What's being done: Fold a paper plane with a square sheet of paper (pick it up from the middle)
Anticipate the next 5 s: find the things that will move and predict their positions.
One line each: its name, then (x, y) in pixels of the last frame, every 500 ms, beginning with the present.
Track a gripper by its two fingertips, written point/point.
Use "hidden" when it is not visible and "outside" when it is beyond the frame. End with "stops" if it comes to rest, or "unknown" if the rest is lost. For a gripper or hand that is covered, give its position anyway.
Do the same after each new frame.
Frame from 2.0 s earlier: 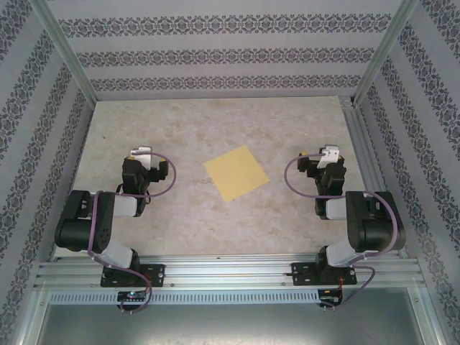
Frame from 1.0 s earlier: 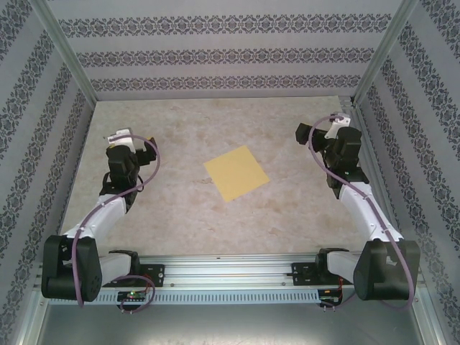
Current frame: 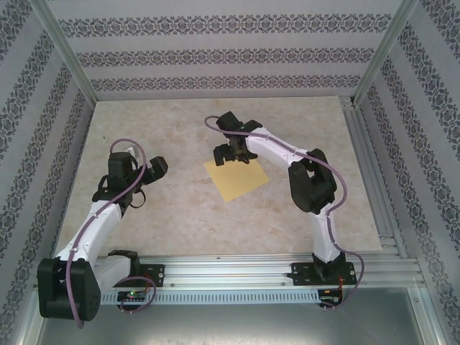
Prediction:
yellow square sheet of paper: (236, 172) (238, 175) (238, 183) (239, 188) (239, 188) (238, 188) (241, 188) (240, 188) (238, 187) (229, 179) (230, 179)
robot's left gripper: (143, 174)/(163, 163) (142, 177)/(163, 167) (144, 178)/(165, 168) (145, 179)/(165, 169) (145, 180)/(166, 170) (146, 180)/(167, 170) (146, 180)/(167, 170) (146, 179)/(167, 169) (146, 180)/(167, 169) (146, 178)/(167, 168) (155, 177)/(174, 168)
robot's right gripper: (221, 161)/(245, 157) (223, 173)/(245, 169) (228, 191)/(248, 188) (223, 179)/(247, 180) (228, 183)/(248, 186) (230, 183)/(246, 184) (226, 178)/(245, 179) (230, 185)/(250, 187) (233, 185)/(246, 186) (226, 172)/(237, 173) (239, 179)/(250, 184)

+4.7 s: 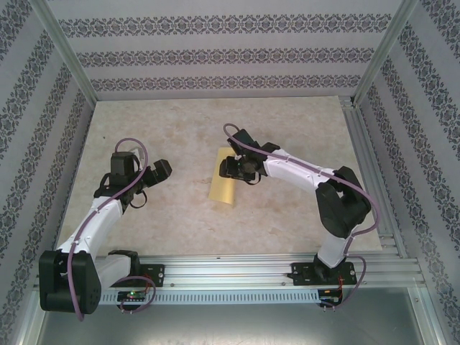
yellow square sheet of paper: (225, 176) (234, 181) (243, 185) (252, 190) stops
robot's left gripper: (148, 178)/(168, 168) (164, 175)/(183, 167) (198, 177)/(216, 174) (213, 181)/(221, 179) (225, 182)/(231, 181) (233, 188)/(240, 186) (236, 190)/(241, 188) (237, 192)/(243, 190) (240, 193)/(244, 192) stops
robot's right gripper: (223, 174)/(235, 176) (249, 181)/(261, 186) (256, 187)/(268, 191) (252, 186)/(264, 190) (249, 188)/(261, 192) (248, 185)/(261, 190) (248, 184)/(260, 190) (249, 184)/(261, 189) (249, 184)/(261, 189) (251, 182)/(264, 187) (256, 180)/(266, 185)

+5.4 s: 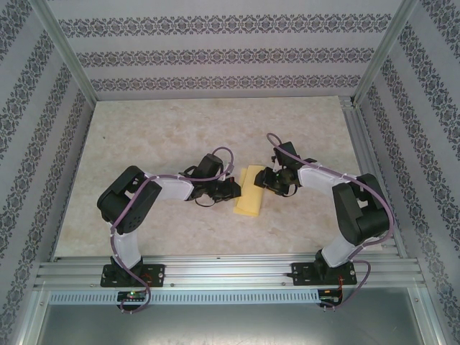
robot's left gripper: (241, 196)/(242, 195) (238, 196)/(243, 194) (231, 190)/(236, 188) stops

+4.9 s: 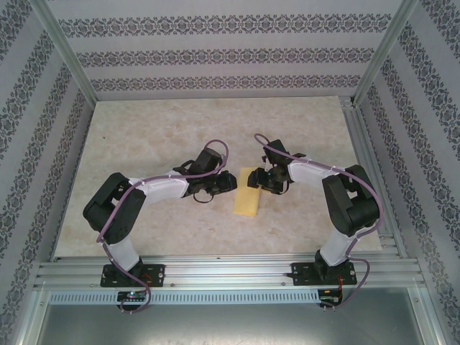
robot's left gripper: (232, 188)/(236, 186) (233, 188)/(237, 187) (233, 188)/(237, 187) (233, 188)/(237, 187) (237, 186)/(240, 184) (241, 187)/(243, 186) stops
robot's right gripper: (250, 186)/(262, 190) (250, 186)/(263, 190) (250, 187)/(263, 190) (250, 187)/(263, 190) (251, 187)/(263, 190) (251, 187)/(263, 190) (251, 187)/(263, 190) (254, 173)/(261, 176) (251, 185)/(256, 188) (253, 191)/(259, 193) (252, 193)/(258, 197)

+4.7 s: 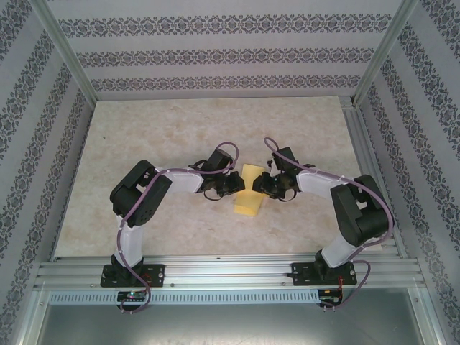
robot's right gripper: (253, 190)/(260, 193) (253, 198)/(259, 201) (252, 195)/(258, 198) (251, 202)/(257, 206) (251, 208)/(257, 211) (249, 207)/(255, 211) (250, 212)/(257, 216) (252, 215)/(258, 218) (257, 193)/(263, 197) (257, 199)/(262, 202) (257, 188)/(262, 192)

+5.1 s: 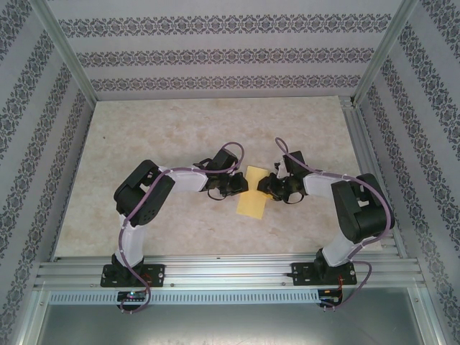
robot's right gripper: (257, 191)/(262, 194) (256, 177)/(262, 180) (257, 185)/(263, 189) (257, 174)/(262, 178) (258, 179)/(263, 183) (257, 170)/(263, 174) (259, 173)/(265, 177) (260, 171)/(265, 175) (261, 166)/(267, 170) stops

